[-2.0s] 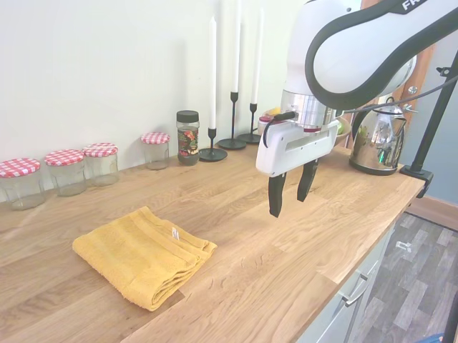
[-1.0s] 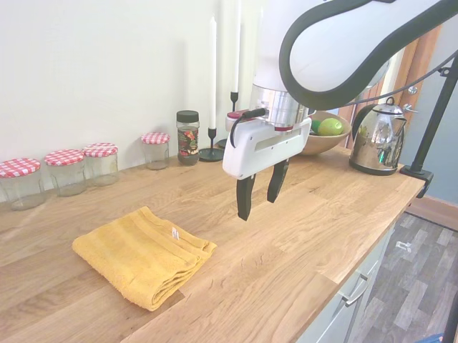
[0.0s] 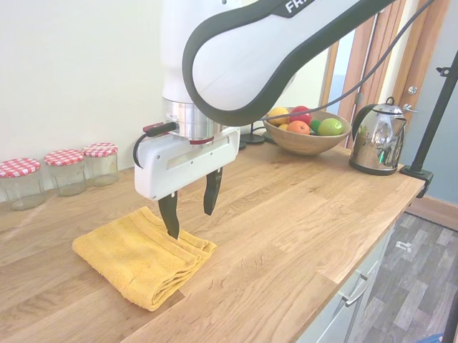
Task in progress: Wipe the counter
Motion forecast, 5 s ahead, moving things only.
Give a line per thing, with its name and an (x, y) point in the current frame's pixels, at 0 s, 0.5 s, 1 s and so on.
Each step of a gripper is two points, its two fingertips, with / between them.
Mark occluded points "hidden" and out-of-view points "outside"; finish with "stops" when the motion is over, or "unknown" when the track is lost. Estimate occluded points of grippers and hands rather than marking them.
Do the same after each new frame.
robot gripper: (175, 238)/(208, 214) (170, 249)/(203, 224) (167, 246)/(201, 222) (172, 245)/(196, 228) (177, 240)/(189, 231) (179, 238)/(184, 233) (180, 240)/(183, 236) (173, 243)/(183, 235) (162, 248)/(184, 231) (150, 254)/(185, 227) (148, 261)/(183, 234)

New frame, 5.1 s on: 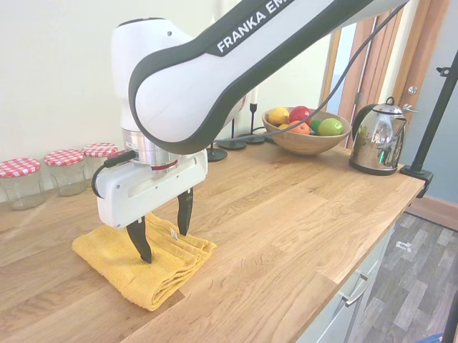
folded yellow towel: (145, 255) (148, 251) (152, 247) (155, 244) (158, 242) (183, 229) (214, 212) (244, 196) (268, 186) (286, 180) (287, 179)
robot gripper: (148, 262)/(182, 235) (152, 258)/(182, 233) (156, 255)/(181, 231) (161, 251)/(179, 230) (166, 247)/(175, 233) (192, 233)/(199, 222) (222, 217)/(229, 207) (252, 200)/(259, 192) (276, 190)/(283, 182) (293, 184)/(300, 177) (294, 184)/(300, 176)

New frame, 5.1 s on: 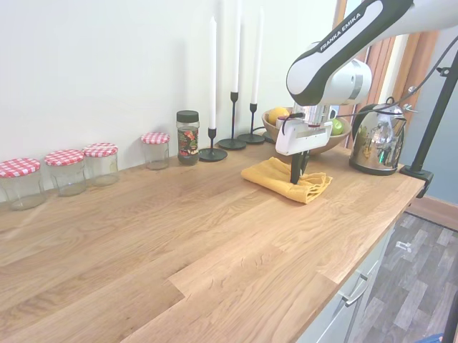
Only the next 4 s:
folded yellow towel: (287, 179) (267, 186) (236, 204) (207, 224) (196, 231) (185, 237) (180, 240) (179, 241) (175, 243)
robot gripper: (294, 184)/(301, 176) (274, 190)/(280, 182) (243, 208)/(250, 198) (215, 228)/(223, 217) (204, 235)/(212, 224) (194, 242)/(201, 230) (189, 245)/(197, 232) (185, 247)/(201, 228) (176, 249)/(204, 225)

